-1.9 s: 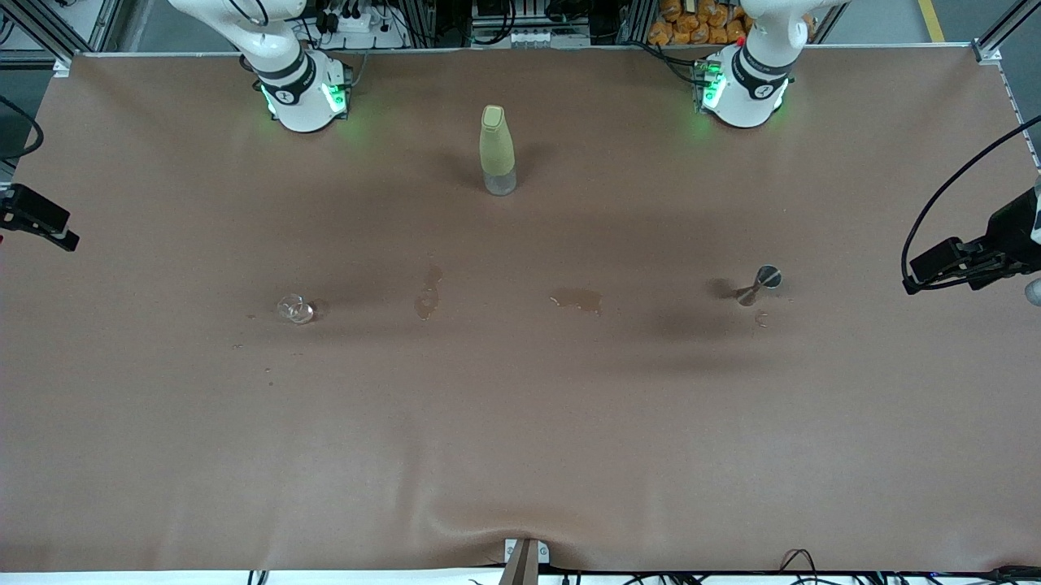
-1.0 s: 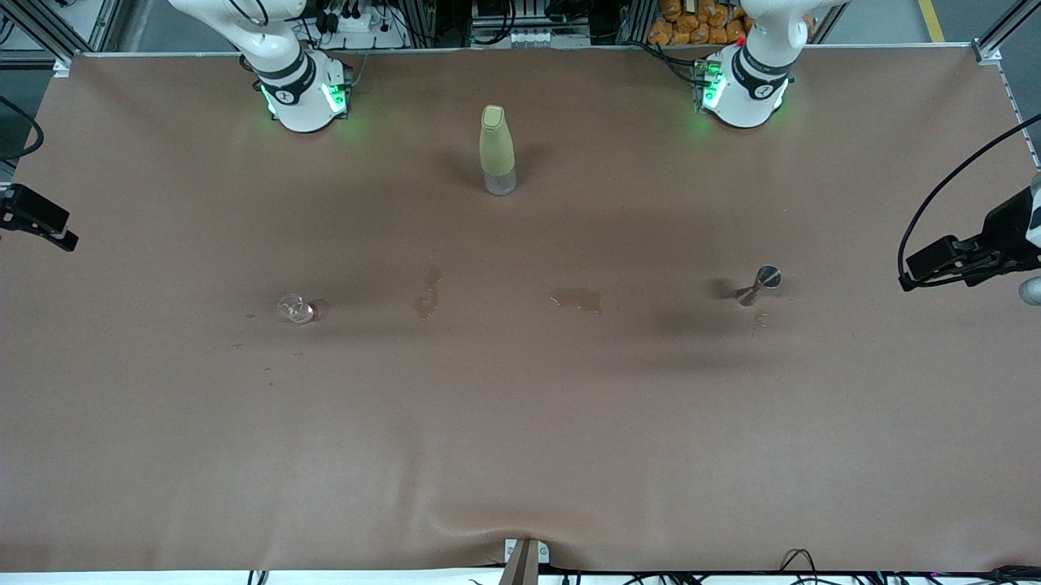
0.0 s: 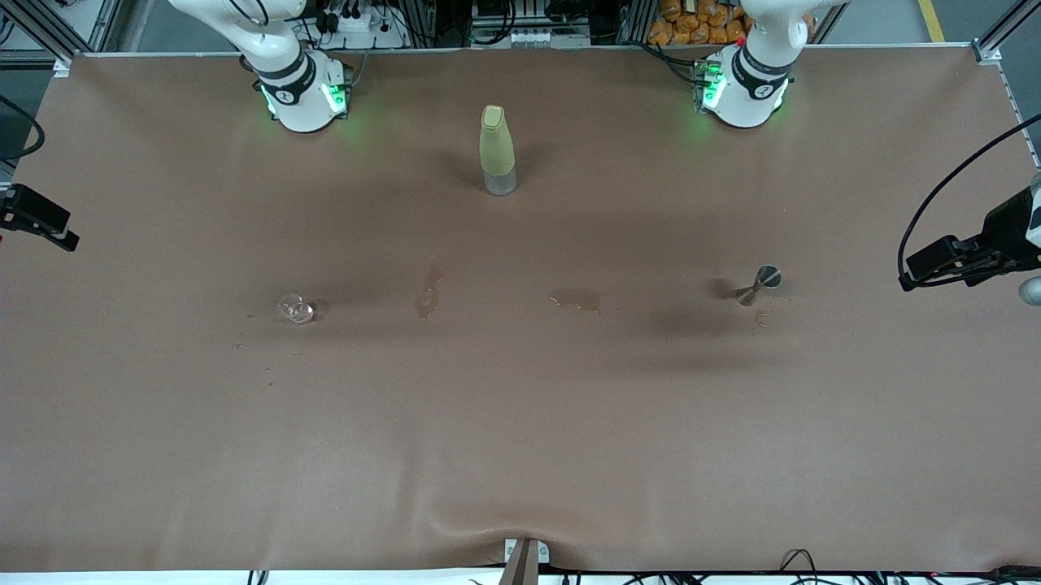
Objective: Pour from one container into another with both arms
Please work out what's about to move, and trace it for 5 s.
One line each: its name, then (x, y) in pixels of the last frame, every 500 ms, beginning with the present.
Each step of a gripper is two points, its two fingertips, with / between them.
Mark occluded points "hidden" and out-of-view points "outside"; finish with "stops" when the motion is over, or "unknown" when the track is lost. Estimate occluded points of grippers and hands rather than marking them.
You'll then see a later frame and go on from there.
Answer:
robot's left gripper: (905, 286)/(963, 281) (904, 286)/(962, 281) (904, 286)/(962, 281) (904, 286)/(962, 281) (904, 286)/(962, 281) (904, 286)/(963, 281) (904, 286)/(962, 281) (883, 265)/(943, 272) (873, 275)/(918, 299) (868, 286)/(895, 322) (837, 277)/(851, 318)
robot's right gripper: outside/(73, 246) outside/(73, 245) (2, 243)/(74, 244) (14, 241)/(85, 241) (3, 247)/(77, 219) outside/(34, 198) outside/(28, 206) (53, 285)/(77, 229) (115, 307)/(136, 258) (165, 322)/(181, 277) (208, 336)/(222, 295)

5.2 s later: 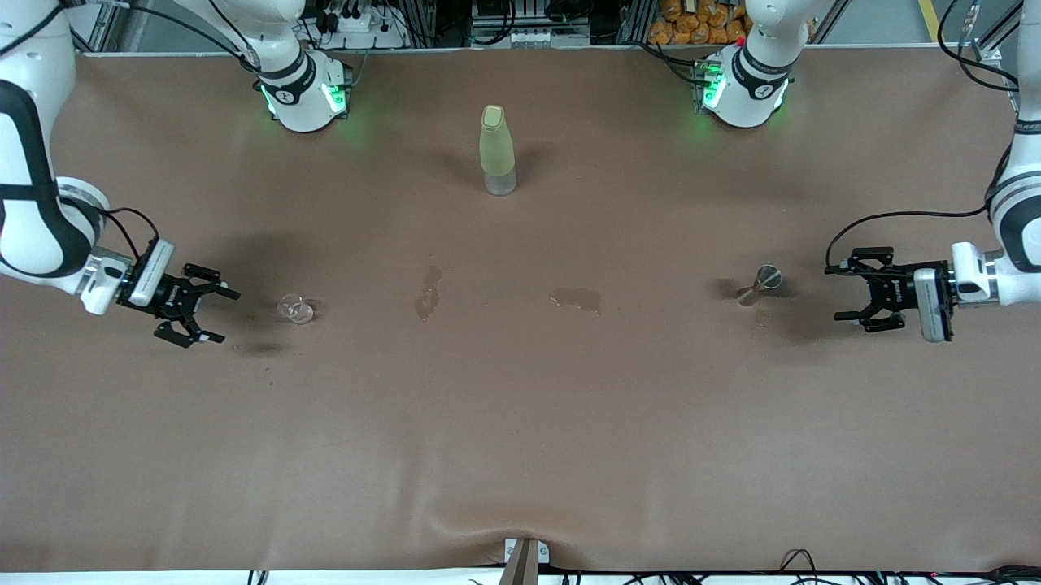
small clear glass cup: (296, 309) (296, 309) (296, 309) (296, 309) (296, 309) (296, 309) (295, 307) (294, 305) (287, 305) (281, 304) (262, 289)
metal jigger: (761, 284) (761, 284) (761, 284) (761, 284) (761, 284) (761, 284) (763, 293) (756, 303) (680, 314) (603, 324) (535, 319)
robot's left gripper: (825, 273)/(835, 315) (810, 270)/(814, 314) (786, 262)/(787, 305) (769, 261)/(768, 304) (757, 265)/(755, 300) (755, 271)/(754, 296) (755, 282)/(755, 291) (750, 301)/(750, 311) (676, 328)/(677, 339) (599, 330)/(600, 341) (531, 316)/(532, 326)
robot's right gripper: (225, 339)/(239, 299) (249, 336)/(261, 296) (268, 332)/(280, 294) (273, 331)/(286, 293) (288, 334)/(301, 296) (303, 334)/(315, 296) (305, 333)/(317, 297) (318, 322)/(322, 310) (321, 319)/(323, 314) (318, 324)/(320, 318) (302, 306)/(303, 299)

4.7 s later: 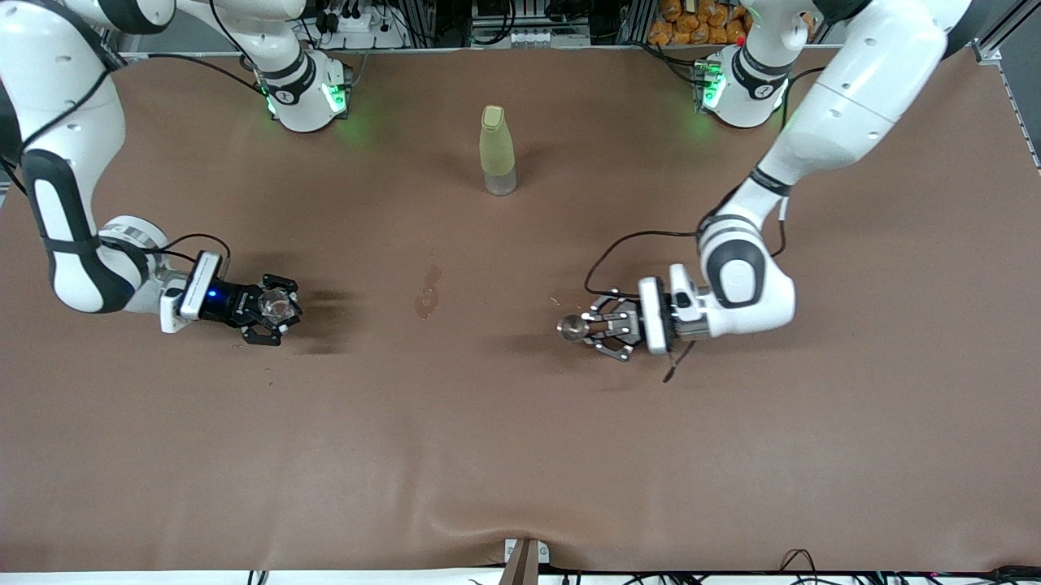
small clear glass cup: (278, 304) (250, 277) (259, 263) (287, 255) (370, 257) (404, 246) (423, 239) (427, 236) stops
metal jigger: (571, 328) (508, 311) (468, 300) (439, 292) (425, 288) (427, 292) stops
robot's left gripper: (569, 327)/(570, 337) (507, 311)/(508, 321) (465, 305)/(466, 315) (443, 295)/(443, 305) (428, 288)/(429, 298) (427, 290)/(428, 300) (433, 298)/(433, 307) stops
robot's right gripper: (308, 320)/(310, 314) (291, 292)/(292, 284) (294, 262)/(294, 254) (333, 262)/(333, 253) (416, 265)/(416, 257) (465, 250)/(466, 242) (462, 246)/(463, 238) stops

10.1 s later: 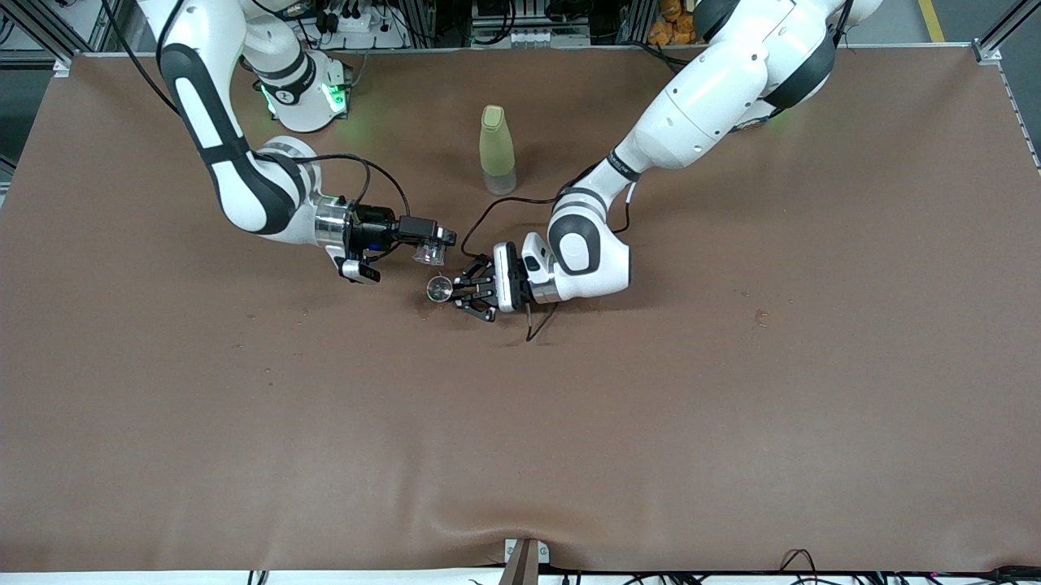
small clear glass cup: (431, 252) (429, 253) (417, 258) (371, 268) (314, 271) (244, 265) (246, 283) (271, 297) (296, 304) (309, 307) (309, 311)
metal jigger: (439, 289) (441, 292) (462, 302) (509, 304) (597, 298) (702, 284) (748, 281) (750, 286) stops
robot's left gripper: (443, 290)/(444, 299) (444, 291)/(445, 301) (458, 304)/(459, 314) (503, 306)/(504, 317) (597, 297)/(598, 307) (699, 281)/(700, 291) (740, 279)/(741, 289) (743, 286)/(744, 296) (742, 289)/(744, 298) (742, 288)/(743, 301) (745, 280)/(748, 308)
robot's right gripper: (468, 240)/(468, 239) (468, 242)/(467, 241) (465, 245)/(464, 243) (404, 274)/(405, 267) (350, 282)/(352, 275) (280, 280)/(282, 273) (282, 297)/(284, 291) (301, 316)/(302, 310) (332, 313)/(333, 306) (337, 316)/(338, 310) (334, 323)/(335, 318)

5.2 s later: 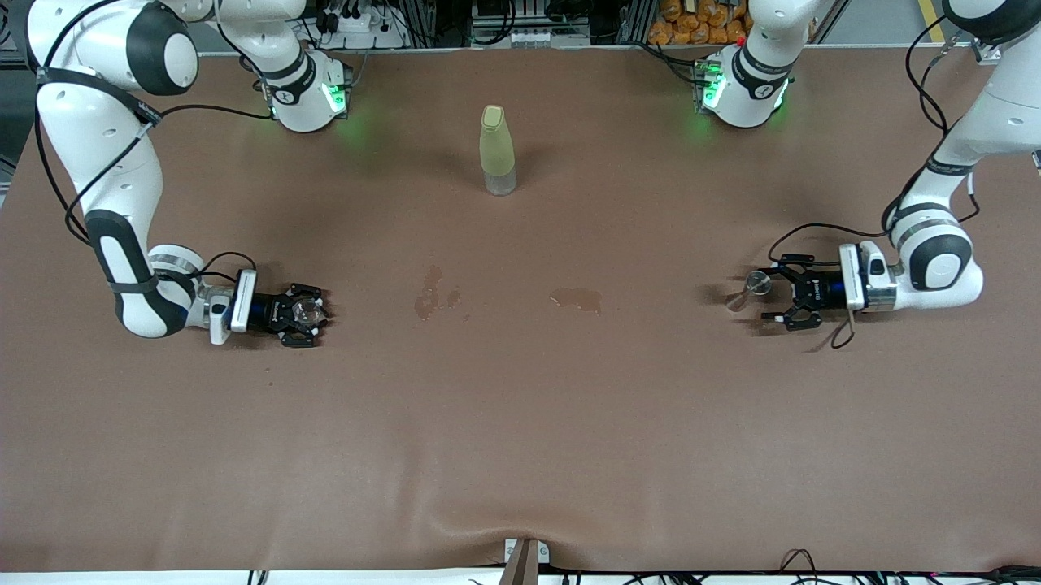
robot's left gripper: (757, 274)/(761, 314) (818, 269)/(822, 313) (868, 250)/(873, 287) (885, 258)/(914, 286) (874, 253)/(923, 269) (884, 261)/(940, 262) (882, 278)/(940, 273) (873, 288)/(934, 279) (888, 273)/(951, 266) stops
robot's right gripper: (335, 323)/(336, 317) (322, 339)/(327, 307) (279, 347)/(287, 306) (217, 332)/(228, 290) (140, 297)/(167, 266) (101, 262)/(148, 247) (61, 220)/(121, 211) (33, 217)/(99, 210) (34, 214)/(102, 210) (28, 213)/(96, 211) (22, 212)/(90, 211)

